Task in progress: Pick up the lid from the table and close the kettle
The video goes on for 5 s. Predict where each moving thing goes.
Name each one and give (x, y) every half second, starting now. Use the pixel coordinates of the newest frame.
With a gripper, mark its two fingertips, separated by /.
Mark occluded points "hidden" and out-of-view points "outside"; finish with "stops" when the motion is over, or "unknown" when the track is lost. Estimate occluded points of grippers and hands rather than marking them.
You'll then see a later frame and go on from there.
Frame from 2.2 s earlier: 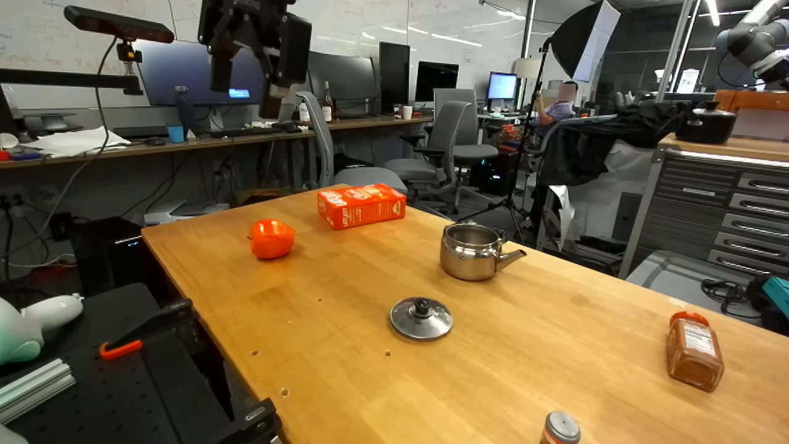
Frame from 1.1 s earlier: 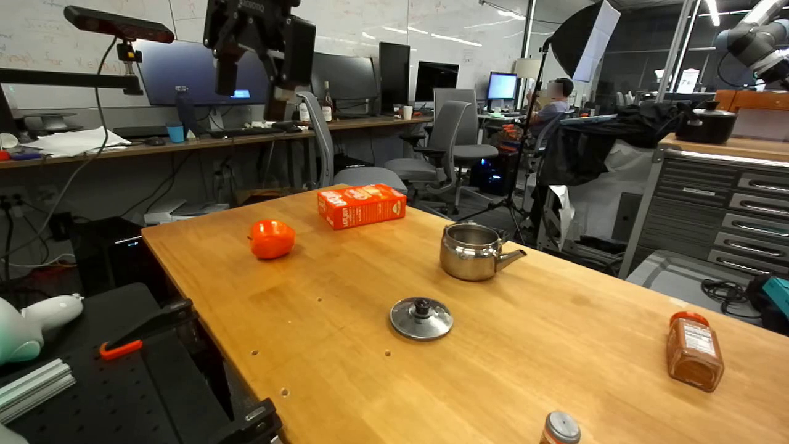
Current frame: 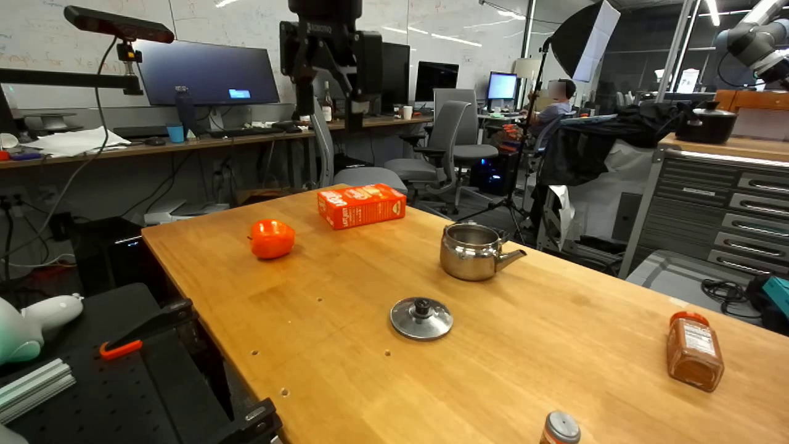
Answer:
gripper: (353, 133)/(308, 117) (377, 150)/(333, 133) (399, 175)/(354, 155) (418, 208)/(372, 186) (440, 195)/(391, 174) (438, 226)/(389, 202) (435, 260)/(388, 233) (441, 278)/(394, 251) (445, 288)/(398, 259) (452, 298)/(405, 267) (447, 307)/(402, 276)

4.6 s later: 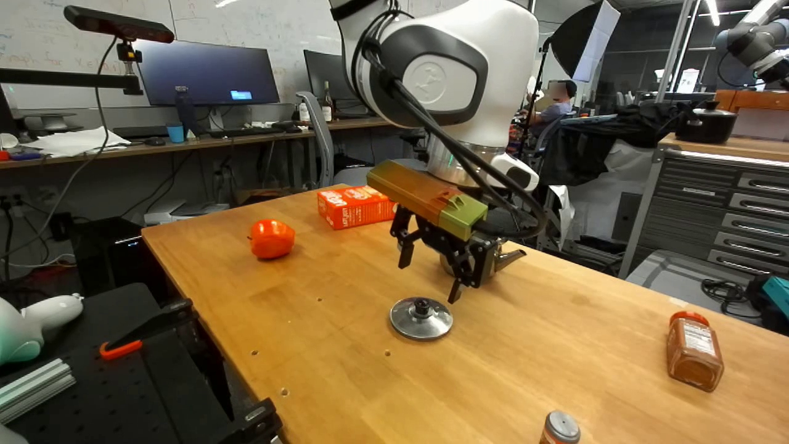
round metal lid with black knob: (422, 318) (422, 318) (422, 318) (419, 317) (418, 317) (414, 291) (414, 261) (429, 232) (444, 205) (460, 201) (471, 211)
gripper: (451, 300)/(404, 269) (447, 309)/(402, 278) (440, 314)/(406, 290) (427, 309)/(413, 300) (426, 309)/(413, 300) (420, 294)/(407, 285) (421, 251)/(408, 243) (434, 216)/(421, 210) (451, 197)/(439, 191) (469, 193)/(457, 187) (479, 205)/(468, 199)

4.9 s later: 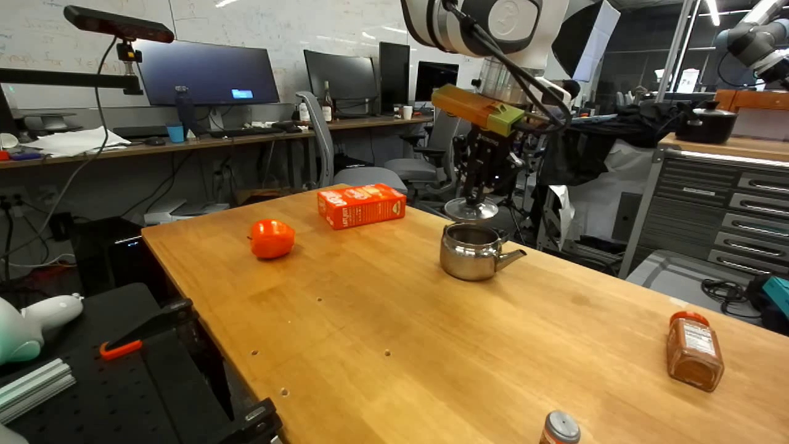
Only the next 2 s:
round metal lid with black knob: (471, 208) (472, 226) (474, 234) stops
gripper: (478, 203)/(467, 196) (478, 225)/(468, 218) (482, 230)/(471, 223) (482, 234)/(465, 223) (476, 218)/(440, 196)

